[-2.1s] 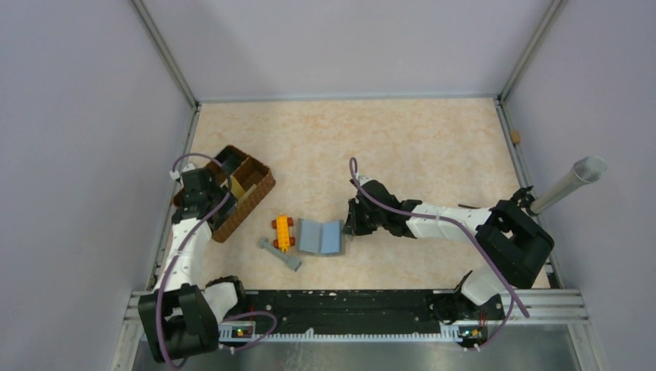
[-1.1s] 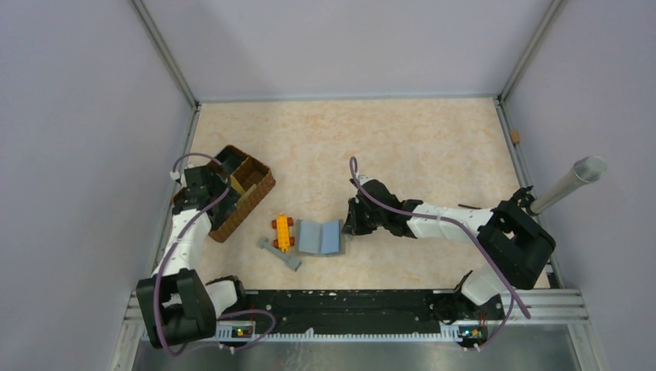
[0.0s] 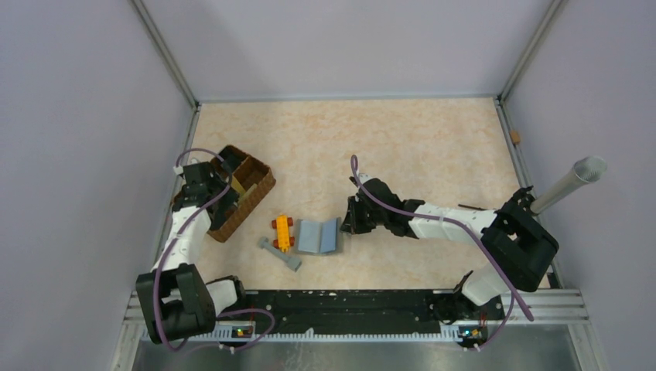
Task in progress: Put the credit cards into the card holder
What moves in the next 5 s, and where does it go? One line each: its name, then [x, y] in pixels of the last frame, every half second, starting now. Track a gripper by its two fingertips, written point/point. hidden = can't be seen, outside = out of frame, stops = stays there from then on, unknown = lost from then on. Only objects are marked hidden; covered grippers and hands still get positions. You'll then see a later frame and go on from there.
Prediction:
robot's left gripper: [231, 202]/[238, 194] [231, 199]/[235, 195] [232, 197]/[233, 196] [219, 203]/[232, 189] [226, 207]/[244, 186] [233, 207]/[251, 187] [232, 201]/[249, 181] [231, 198]/[244, 185] [233, 196]/[238, 191] [234, 196]/[234, 196] [227, 192]/[234, 186]

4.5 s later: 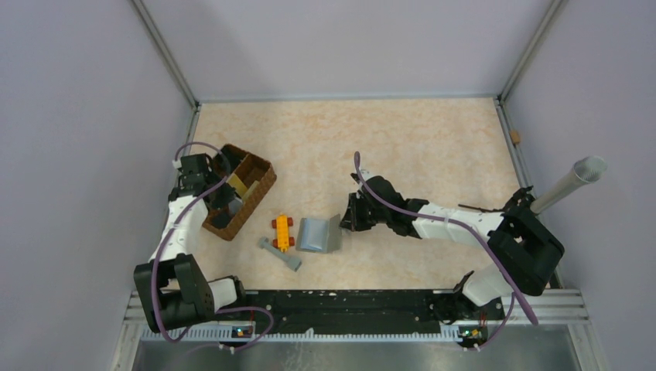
grey and blue card holder: [319, 235] [324, 235] [327, 235] [325, 235] [324, 236] [335, 236] [337, 235] stops
robot's left gripper: [234, 196]/[234, 196] [227, 192]/[234, 185] [217, 200]/[238, 184] [213, 192]/[237, 175] [213, 178]/[236, 162] [248, 180]/[274, 171] [309, 214]/[331, 208] [318, 222]/[334, 217] [326, 228]/[327, 227] [327, 228]/[328, 227] [318, 232]/[324, 230]
robot's right gripper: [340, 225]/[340, 225] [345, 223]/[345, 223] [361, 218]/[379, 216] [353, 203]/[371, 199] [314, 220]/[322, 216] [340, 240]/[349, 238] [342, 237]/[350, 236] [342, 237]/[350, 236] [355, 228]/[367, 227] [342, 221]/[347, 220] [349, 237]/[353, 237]

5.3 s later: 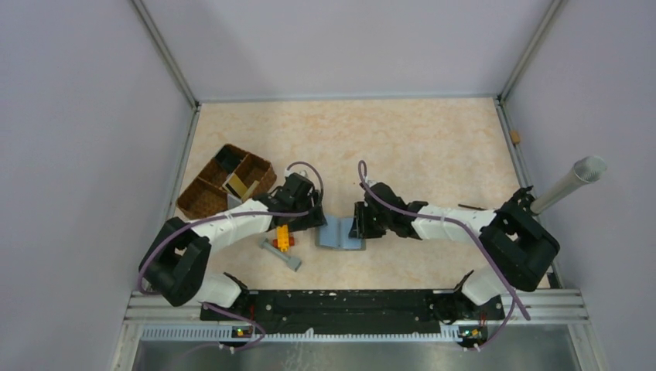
robot's left gripper: [308, 227]/[327, 223] [269, 180]/[297, 177] [222, 168]/[251, 173] [220, 179]/[246, 184] [216, 180]/[238, 185] [214, 179]/[234, 184] [212, 177]/[230, 181] [215, 176]/[225, 178] [219, 177]/[222, 178] [215, 172]/[219, 173] [217, 171]/[219, 171]
robot's right gripper: [350, 235]/[356, 235] [346, 216]/[357, 214] [348, 217]/[359, 214] [352, 216]/[362, 214] [352, 216]/[362, 214] [351, 216]/[361, 214] [351, 217]/[361, 215] stops

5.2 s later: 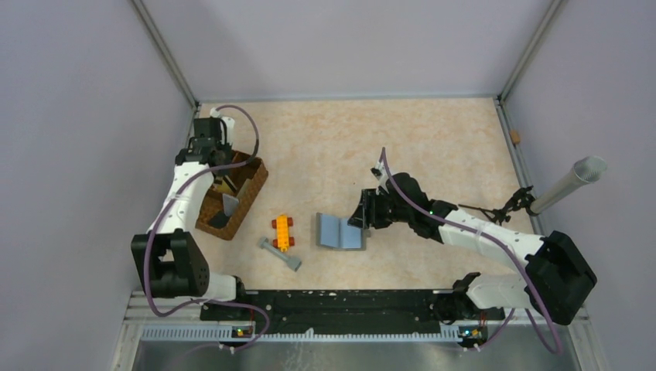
robot's left gripper: [216, 170]/[218, 170] [217, 164]/[217, 164] [233, 162]/[240, 162] [211, 172]/[231, 173] [207, 181]/[226, 182] [208, 183]/[223, 184] [210, 181]/[217, 181] [214, 181]/[216, 181] [218, 178]/[218, 178] [215, 175]/[215, 175] [209, 177]/[209, 177]

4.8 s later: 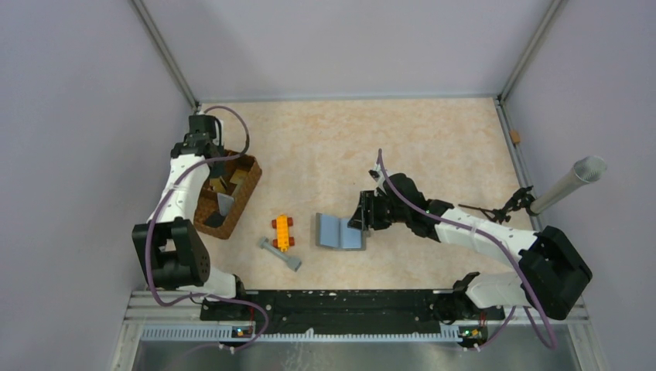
robot's left gripper: [211, 176]/[211, 176] [207, 176]/[207, 176] [205, 174]/[205, 174] [197, 180]/[209, 178] [209, 199]/[225, 186] [216, 204]/[230, 183] [223, 209]/[237, 188] [227, 201]/[237, 187] [219, 201]/[230, 187] [216, 205]/[234, 189] [243, 209]/[263, 196]
robot's right gripper: [349, 224]/[359, 223] [349, 224]/[359, 223] [349, 223]/[359, 222] [349, 224]/[359, 222] [350, 215]/[362, 212] [351, 216]/[365, 212] [350, 216]/[365, 212] [350, 216]/[365, 212] [350, 216]/[365, 212] [344, 206]/[359, 201] [345, 207]/[360, 202]

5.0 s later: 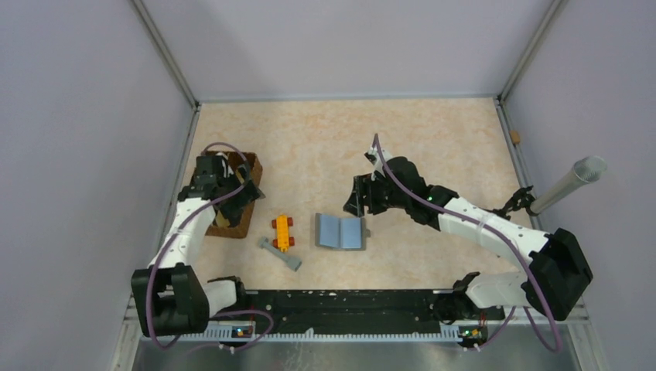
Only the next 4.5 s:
gold card with black stripe: [221, 216] [234, 215] [242, 214] stops
robot's left gripper: [244, 209]/[264, 196] [267, 198]/[288, 188] [245, 172]/[273, 162] [211, 184]/[238, 172] [218, 190]/[237, 183] [219, 188]/[233, 183] [218, 185]/[230, 181] [219, 182]/[225, 180] stops

